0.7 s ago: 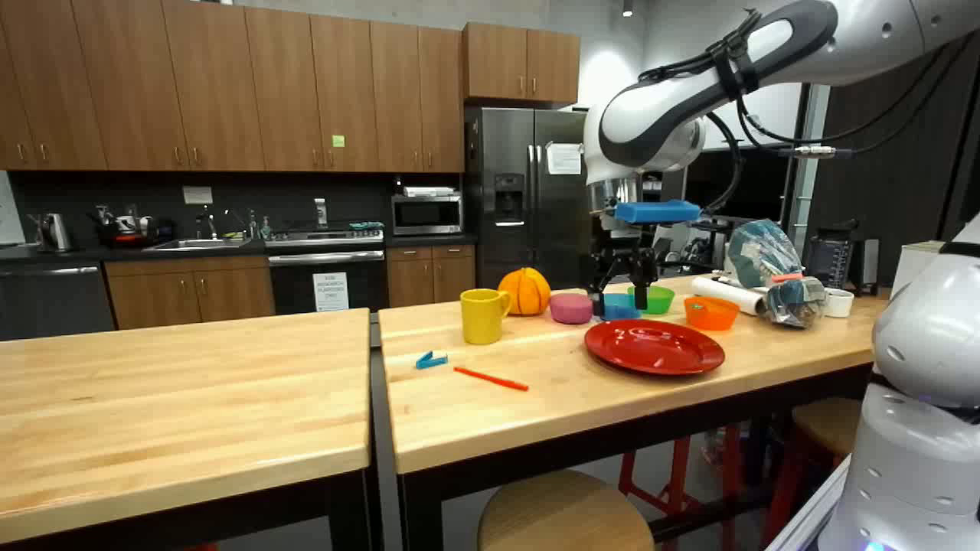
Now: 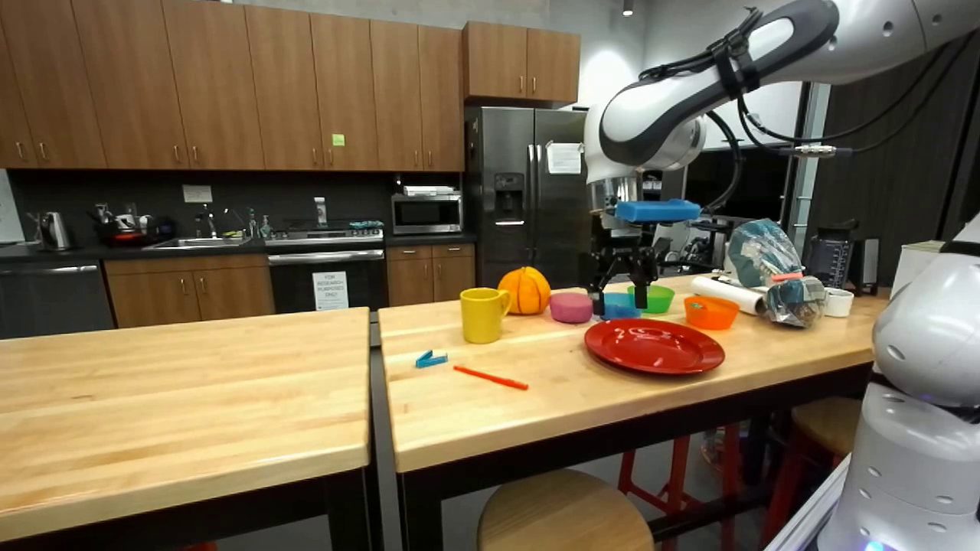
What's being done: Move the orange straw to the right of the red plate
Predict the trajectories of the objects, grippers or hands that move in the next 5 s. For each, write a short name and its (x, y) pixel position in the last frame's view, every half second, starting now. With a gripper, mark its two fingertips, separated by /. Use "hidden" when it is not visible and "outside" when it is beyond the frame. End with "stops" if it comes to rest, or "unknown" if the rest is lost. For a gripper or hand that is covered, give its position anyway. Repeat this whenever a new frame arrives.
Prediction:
orange straw: (492, 378) (492, 378) (492, 378) (492, 378) (492, 378) (492, 378) (492, 378) (491, 378) (492, 374) (511, 354) (551, 335)
gripper: (640, 310)/(601, 317) (629, 311)/(591, 316) (609, 314)/(577, 321) (575, 320)/(550, 330) (544, 336)/(522, 351) (529, 355)/(508, 371) (522, 368)/(502, 386) (513, 378)/(502, 390) (509, 381)/(506, 384) (523, 361)/(521, 363) (563, 342)/(559, 343)

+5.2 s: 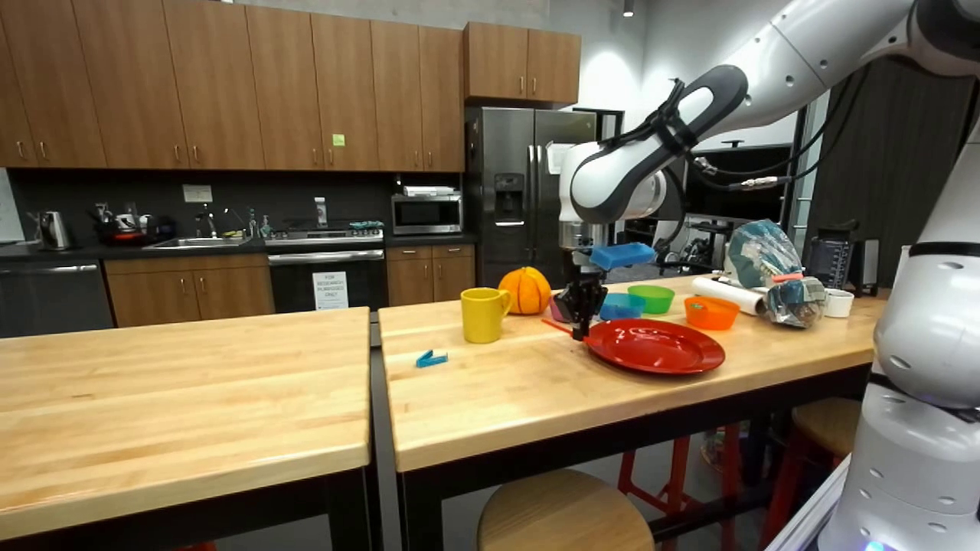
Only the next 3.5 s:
orange straw: (571, 331) (619, 315) (651, 312) (681, 310) (696, 311) (699, 314) (695, 321) (695, 329)
gripper: (582, 340)/(578, 341) (627, 324)/(623, 325) (667, 315)/(662, 315) (696, 313)/(691, 314) (710, 317)/(706, 318) (712, 320)/(709, 322) (705, 320)/(700, 322) (707, 315)/(688, 323)

